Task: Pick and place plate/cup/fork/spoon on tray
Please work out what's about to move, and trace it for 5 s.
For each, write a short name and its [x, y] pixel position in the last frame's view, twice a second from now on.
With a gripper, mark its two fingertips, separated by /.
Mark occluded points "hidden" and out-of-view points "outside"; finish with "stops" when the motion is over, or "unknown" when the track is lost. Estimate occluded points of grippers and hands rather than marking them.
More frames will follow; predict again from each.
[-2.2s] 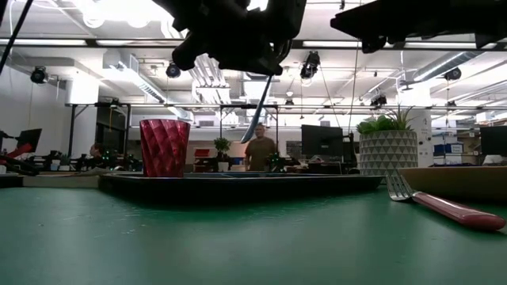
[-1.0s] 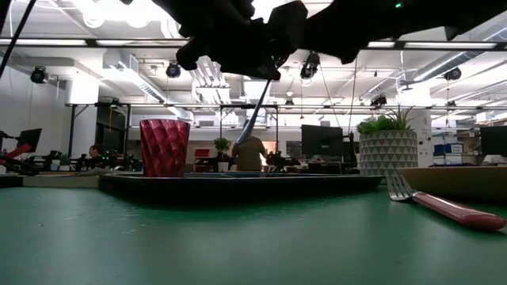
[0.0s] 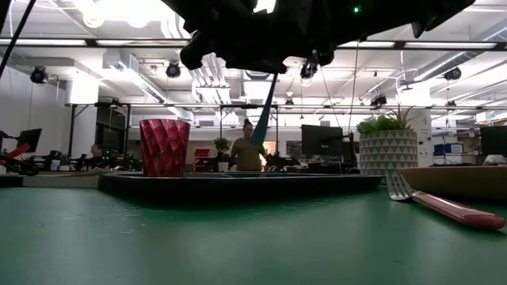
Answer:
blue fork: [269, 98] [272, 97] [298, 107] [349, 100] [357, 89] [345, 86] [336, 91] [310, 114] [290, 131] [287, 135] [283, 138]
left gripper: [284, 66]/[280, 72] [289, 60]/[288, 70] [304, 38]/[297, 72] [313, 48]/[316, 66] [327, 37]/[331, 58] [343, 42]/[347, 63] [342, 59]/[345, 70] [312, 88]/[311, 96] [284, 112]/[280, 118] [281, 117]/[276, 123] [279, 121]/[274, 126]
right gripper: [269, 49]/[275, 51] [277, 49]/[281, 50] [295, 55]/[300, 56] [323, 49]/[331, 47] [328, 39]/[335, 38] [322, 33]/[328, 34] [317, 28]/[326, 34] outside outside outside outside

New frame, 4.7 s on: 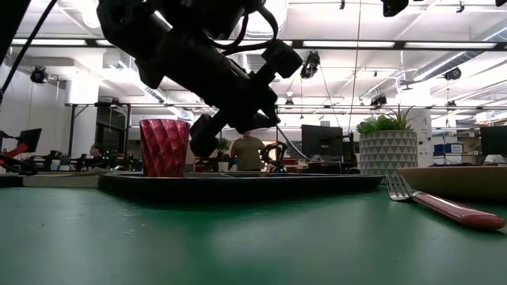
blue fork: [285, 137] [282, 139] [279, 141] [278, 142] [278, 142] [279, 144] [282, 155] [274, 171] [258, 175] stops
left gripper: [280, 120]/[275, 125] [278, 122]/[273, 127] [276, 124]/[271, 129] [276, 124]/[270, 130] [276, 125]/[270, 130] [277, 128]/[272, 134] [279, 134]/[272, 141] [282, 137]/[271, 149] [284, 137]/[270, 150] [284, 136]/[269, 149] [305, 53]/[287, 67]

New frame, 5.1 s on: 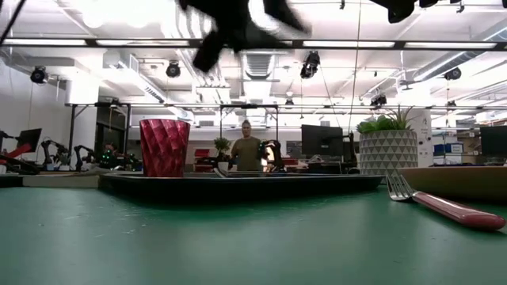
blue fork: [258, 175] [258, 175] [258, 175] [258, 175] [258, 175] [258, 175] [258, 175] [259, 174] [259, 173] [257, 172] [249, 171]
right gripper: outside [352, 6]/[357, 4] [325, 27]/[331, 26] [298, 58]/[303, 57] [267, 126]/[272, 125] [253, 160]/[259, 159] [252, 169]/[258, 167] [250, 169]/[256, 167] [248, 169]/[254, 168] [244, 169]/[249, 168] [234, 170]/[240, 169]

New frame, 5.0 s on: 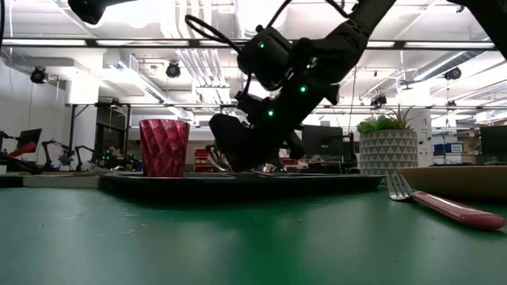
blue fork: [249, 171] [238, 171] [232, 173] [226, 176] [220, 176] stops
tan round plate: [475, 183] [475, 183] [475, 183] [475, 183] [475, 183] [475, 183] [475, 183] [474, 183] [474, 178] [472, 144] [437, 78]
right gripper: [234, 170]/[240, 169] [224, 171]/[229, 171] [220, 175]/[226, 174] [217, 179]/[225, 177] [235, 178]/[245, 176] [336, 176]/[348, 170] [438, 174]/[450, 165] [478, 179]/[489, 169] [489, 180]/[494, 169] [505, 170]/[505, 160] outside

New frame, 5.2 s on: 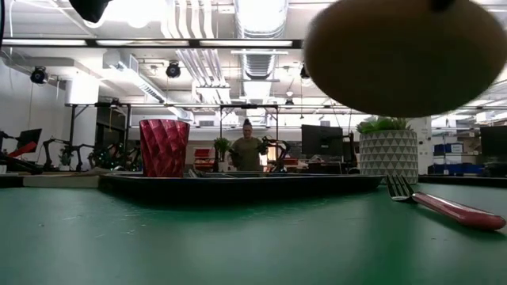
tan round plate: [406, 52] [332, 80] [287, 122] [276, 152] [272, 159] [274, 161] [273, 170] stops
right gripper: [436, 9]/[440, 2] [360, 57]/[363, 50] [311, 117]/[314, 110] [298, 152]/[301, 145] [291, 159]/[294, 152] [292, 162]/[295, 155] [290, 169]/[290, 161] [268, 158]/[270, 154] [225, 159]/[229, 158] [222, 166]/[226, 164] [229, 173]/[233, 171]

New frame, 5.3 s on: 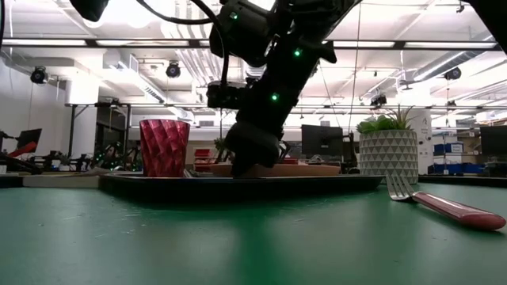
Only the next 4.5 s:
right gripper: [234, 177]/[238, 175] [237, 158]/[241, 156] [240, 138]/[244, 136] [228, 116]/[228, 112] [218, 99]/[216, 94] [219, 101]/[216, 95] [219, 102]/[217, 97] [236, 133]/[235, 128] [231, 167]/[235, 165] [241, 185]/[245, 183]

